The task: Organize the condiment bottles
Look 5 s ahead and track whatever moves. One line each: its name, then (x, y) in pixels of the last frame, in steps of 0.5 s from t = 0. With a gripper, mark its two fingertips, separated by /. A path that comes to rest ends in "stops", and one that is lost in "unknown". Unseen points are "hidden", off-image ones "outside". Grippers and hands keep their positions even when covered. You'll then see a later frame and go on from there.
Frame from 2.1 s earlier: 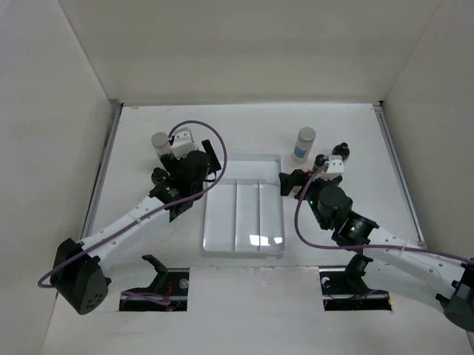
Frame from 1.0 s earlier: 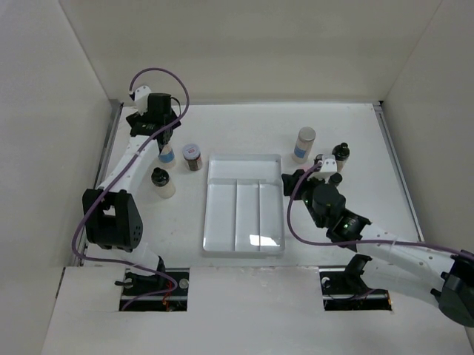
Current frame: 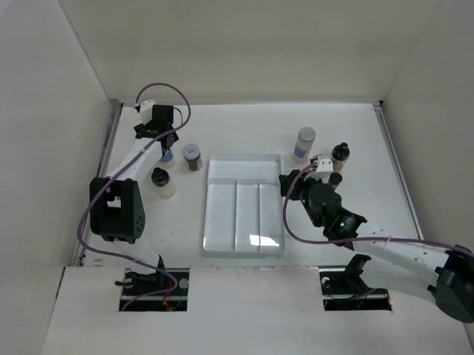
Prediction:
blue-label jar with silver lid: (164, 149) hidden hidden (223, 158) hidden (223, 158) stops
blue-label jar with silver lid: (304, 145) (304, 145) (304, 145) (304, 145) (304, 145) (304, 145) (302, 144) (265, 141) (249, 160) stops
robot's left gripper: (153, 146)/(166, 139) (154, 126)/(169, 118) (203, 137)/(220, 134) (214, 154)/(230, 152) (210, 153)/(234, 151) (196, 154)/(223, 149) (200, 185)/(223, 185) (196, 183)/(218, 183) (194, 182)/(215, 181) (195, 183)/(216, 182) (196, 186)/(218, 185)
robot's right gripper: (280, 175)/(294, 174) (283, 174)/(296, 173) (291, 172)/(304, 173) (292, 170)/(308, 172) (303, 140)/(325, 146) (299, 127)/(323, 132) (298, 131)/(314, 133) (264, 132)/(282, 131) (243, 150)/(259, 148) (252, 142)/(276, 141) (295, 168)/(318, 170)

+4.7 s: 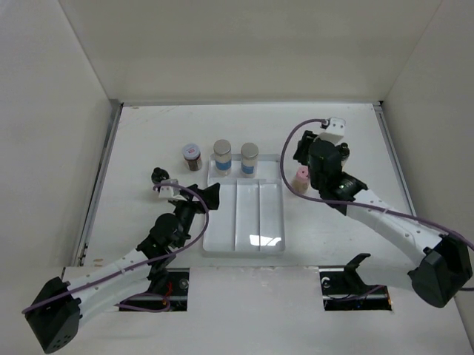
pink-capped spice bottle: (301, 180) (301, 180) (286, 169) (274, 164) (268, 166) stops
robot's left gripper: (196, 184)/(218, 183) (195, 186)/(218, 184) (195, 186)/(217, 184) (193, 186)/(216, 184) (183, 177)/(207, 171) (174, 152)/(196, 143) (180, 146)/(201, 138) (180, 157)/(201, 150) (182, 155)/(198, 150) (181, 158)/(200, 153) (212, 186)/(230, 187)
robot's right gripper: (298, 142)/(311, 145) (296, 172)/(314, 173) (297, 169)/(310, 170) (267, 148)/(280, 148) (261, 158)/(281, 157) (276, 152)/(301, 153) (282, 162)/(307, 163) (284, 158)/(309, 159) (284, 159)/(309, 160) (286, 159)/(311, 160) (290, 156)/(314, 159)

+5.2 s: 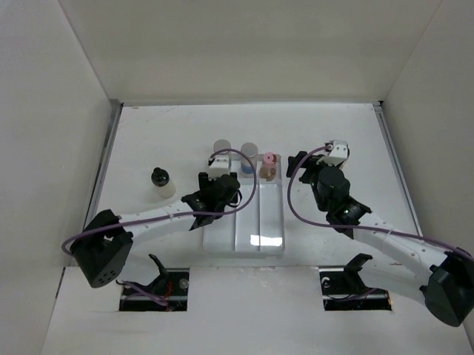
white bottle with black cap: (163, 183) (163, 183) hidden hidden hidden hidden hidden hidden (218, 212) stops
robot's left gripper: (213, 187)/(230, 188) (207, 173)/(233, 171) (148, 178)/(171, 163) (151, 179)/(169, 167) (153, 180)/(166, 171) (176, 188)/(192, 183) (201, 199)/(218, 199) (209, 203)/(226, 204) (194, 192)/(219, 190) (185, 185)/(209, 180) (181, 185)/(204, 181)
robot's right gripper: (290, 156)/(315, 159) (290, 156)/(315, 159) (290, 157)/(314, 160) (288, 159)/(312, 162) (288, 159)/(313, 161) (289, 159)/(312, 161) (301, 155)/(319, 159) (321, 152)/(344, 160) (316, 153)/(334, 158) (315, 153)/(326, 156) (313, 147)/(324, 151)

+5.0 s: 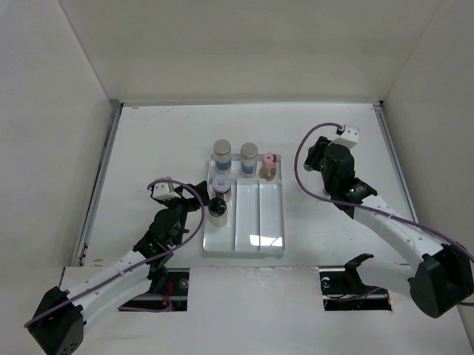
small black-capped spice jar: (311, 160) (256, 188) (249, 186) stops
small black-capped spice jar: (333, 184) (333, 184) (333, 184) (333, 184) (333, 184) hidden hidden hidden hidden (247, 216) (247, 216)
robot's left gripper: (181, 185)/(204, 181) (177, 185)/(199, 180) (172, 185)/(194, 179) (165, 187)/(187, 178) (166, 188)/(188, 179) (168, 188)/(190, 179) stops
robot's right gripper: (310, 149)/(321, 152) (253, 178)/(264, 176) (241, 176)/(252, 175) (250, 168)/(270, 167) (325, 168)/(348, 177) (327, 176)/(338, 180) (283, 184)/(296, 184) (240, 212)/(252, 207) (236, 211)/(257, 204) (318, 150)/(333, 156) (330, 142)/(353, 151)

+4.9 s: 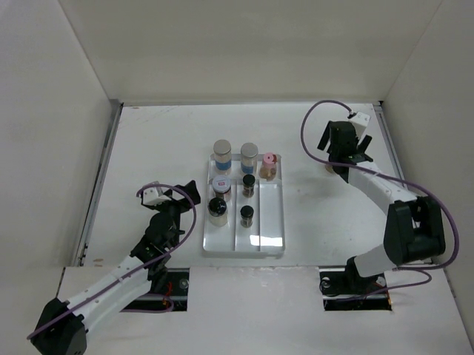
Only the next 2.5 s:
tan bottle with black cap: (337, 158) (336, 158) (312, 162) hidden hidden (273, 192)
robot's right gripper: (330, 142)/(353, 151) (332, 147)/(349, 153) (309, 154)/(326, 158) (267, 179)/(284, 177) (261, 182)/(286, 180) (316, 164)/(339, 174)

